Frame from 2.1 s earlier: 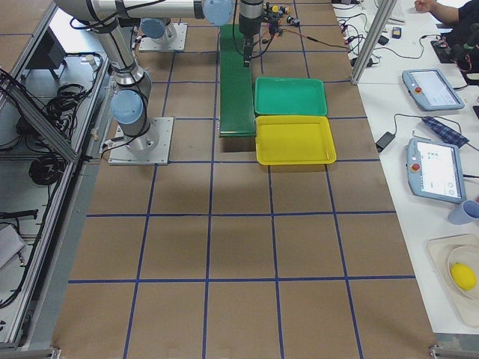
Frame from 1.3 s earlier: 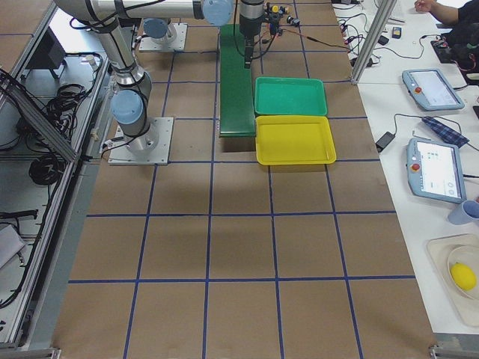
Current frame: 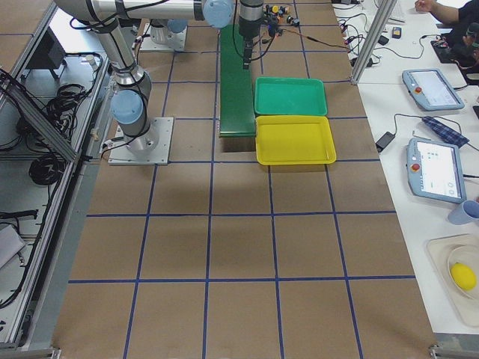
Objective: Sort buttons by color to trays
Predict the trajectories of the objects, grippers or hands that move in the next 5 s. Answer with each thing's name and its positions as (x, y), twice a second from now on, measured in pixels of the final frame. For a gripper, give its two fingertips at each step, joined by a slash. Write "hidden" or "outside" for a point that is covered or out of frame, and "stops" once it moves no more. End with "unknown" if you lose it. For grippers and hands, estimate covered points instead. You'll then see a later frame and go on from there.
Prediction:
robot's left gripper: outside outside/(218, 2) (228, 5)/(216, 7) (227, 8)/(215, 10) (226, 11)/(218, 13) (228, 7)/(221, 9) (239, 4)/(232, 6) (247, 14)/(238, 14) (241, 23)/(232, 23) (239, 25)/(228, 25) (249, 7)/(234, 9)

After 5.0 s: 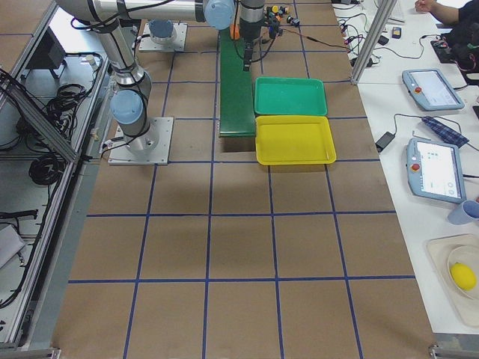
plain orange cylinder: (234, 31) (234, 33) (234, 35) (234, 37) (234, 39) (235, 41) (235, 43) (235, 46) (235, 48) (235, 50) (235, 52)
robot's left gripper: (249, 7)/(234, 10) (263, 1)/(248, 4) (276, 7)/(262, 6) (281, 16)/(267, 16) (280, 20)/(266, 20) (279, 24)/(267, 25) (276, 21)/(269, 22) (264, 11)/(256, 12) (247, 17)/(239, 18) (240, 24)/(232, 25) (241, 26)/(229, 26)

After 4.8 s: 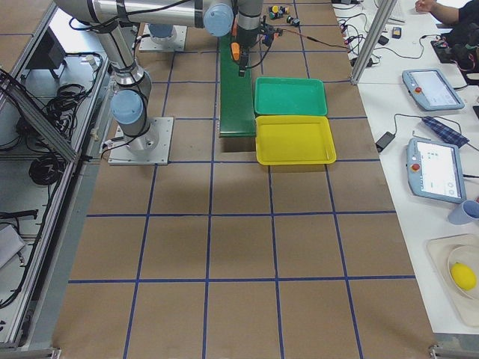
plain orange cylinder: (235, 51) (235, 53) (235, 55) (235, 58) (235, 60) (236, 62) (236, 65) (236, 68) (236, 70) (236, 73) (237, 76)
orange cylinder with white print: (235, 29) (235, 31) (235, 33) (235, 35) (235, 37) hidden hidden hidden hidden hidden (236, 50)
robot's left gripper: (239, 28)/(230, 28) (250, 13)/(235, 15) outside/(265, 2) (292, 9)/(282, 15) (300, 17)/(290, 23) (296, 21)/(288, 26) (292, 18)/(288, 21) (278, 11)/(275, 15) (253, 19)/(252, 23) (239, 26)/(239, 30) (238, 26)/(237, 33)

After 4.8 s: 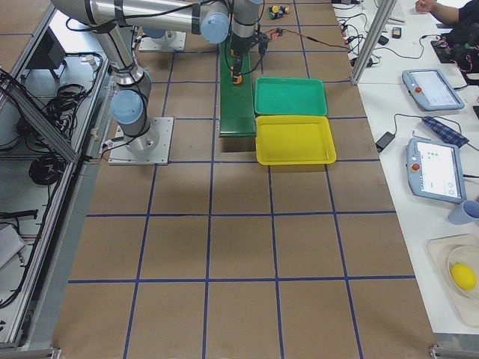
plain orange cylinder: (237, 75) (237, 77) (237, 80) (237, 82) (237, 85) (237, 88) (237, 91) (237, 93) (237, 96) (237, 99) (237, 102)
orange cylinder with white print: (236, 49) (236, 51) (236, 54) (236, 56) (236, 58) (236, 61) (236, 63) (236, 65) (237, 68) (237, 71) (237, 73)
robot's left gripper: (235, 28)/(234, 34) (251, 11)/(249, 20) outside/(263, 3) (270, 0)/(262, 6) (272, 6)/(263, 10) (269, 10)/(265, 11) (262, 1)/(259, 3) (244, 13)/(242, 16) (228, 23)/(228, 27) (227, 28)/(227, 32) (233, 20)/(231, 28)
robot's right gripper: (235, 68)/(234, 81) (236, 67)/(235, 80) (236, 66)/(234, 80) (236, 66)/(234, 80) (236, 67)/(234, 80) (237, 66)/(234, 80) (236, 61)/(234, 76) (235, 58)/(234, 72) stops

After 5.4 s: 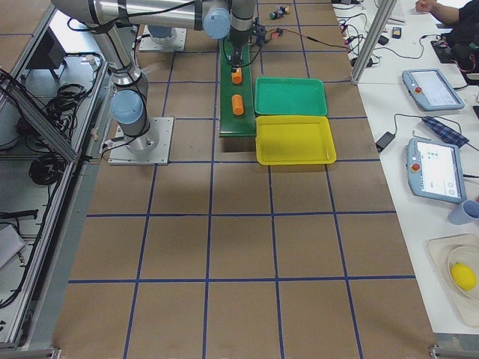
plain orange cylinder: (237, 105) (237, 107) (237, 110) (238, 114) (238, 117) (238, 120) (238, 124) (239, 130) (245, 151) (249, 161) (250, 163)
orange cylinder with white print: (237, 76) (237, 78) (237, 80) (237, 83) (237, 85) (237, 88) (237, 91) (237, 94) (237, 97) (237, 100) (237, 103)
green push button: (234, 61) (235, 63) (235, 65) (235, 68) (235, 70) (235, 73) (235, 75) (235, 77) (235, 80) (235, 83) (236, 86)
robot's left gripper: (249, 1)/(246, 10) outside/(269, 8) (272, 5)/(274, 14) (271, 11)/(273, 18) (273, 14)/(274, 17) (265, 8)/(266, 11) (242, 17)/(242, 20) (234, 27)/(235, 31) (238, 20)/(240, 28) outside/(264, 6) outside
robot's right gripper: (234, 58)/(233, 72) (234, 58)/(233, 73) (233, 60)/(232, 74) (233, 60)/(232, 75) (232, 61)/(231, 76) (235, 61)/(234, 75) (237, 61)/(236, 75) (238, 62)/(238, 76) (238, 65)/(238, 78) (234, 73)/(234, 86) (234, 80)/(235, 91)

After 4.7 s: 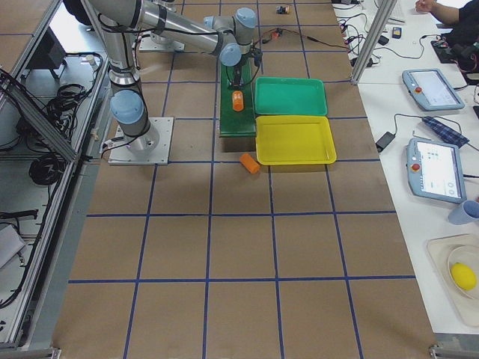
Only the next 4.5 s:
orange cylinder with white print: (237, 101) (237, 104) (238, 107) (238, 110) (238, 113) (238, 116) (238, 118) (239, 121) (239, 125) (239, 128)
green push button: (236, 85) (236, 87) (249, 78) (263, 71) (273, 83) (282, 94) stops
yellow push button: hidden hidden hidden (236, 65) (236, 68) (236, 71) (236, 73) (236, 74) (236, 77) (236, 80)
green push button: hidden hidden hidden (237, 46) hidden hidden hidden (238, 54) (238, 56) (238, 59)
yellow push button: (283, 10) (283, 10) (283, 10) (281, 11) (267, 11) (253, 12) hidden hidden hidden hidden
robot's left gripper: outside/(272, 1) outside/(280, 3) (280, 4)/(279, 11) (278, 10)/(278, 14) (275, 5)/(274, 8) (252, 10)/(252, 13) (242, 24)/(242, 28) (238, 32)/(238, 36) (235, 28)/(236, 35) (240, 5)/(241, 15)
robot's right gripper: (234, 76)/(234, 89) (235, 83)/(235, 92) (240, 80)/(240, 86) (265, 69)/(265, 75) (281, 81)/(281, 87) (282, 78)/(281, 91) (276, 67)/(275, 80) (257, 51)/(255, 65) (247, 54)/(245, 68) (243, 65)/(240, 79)

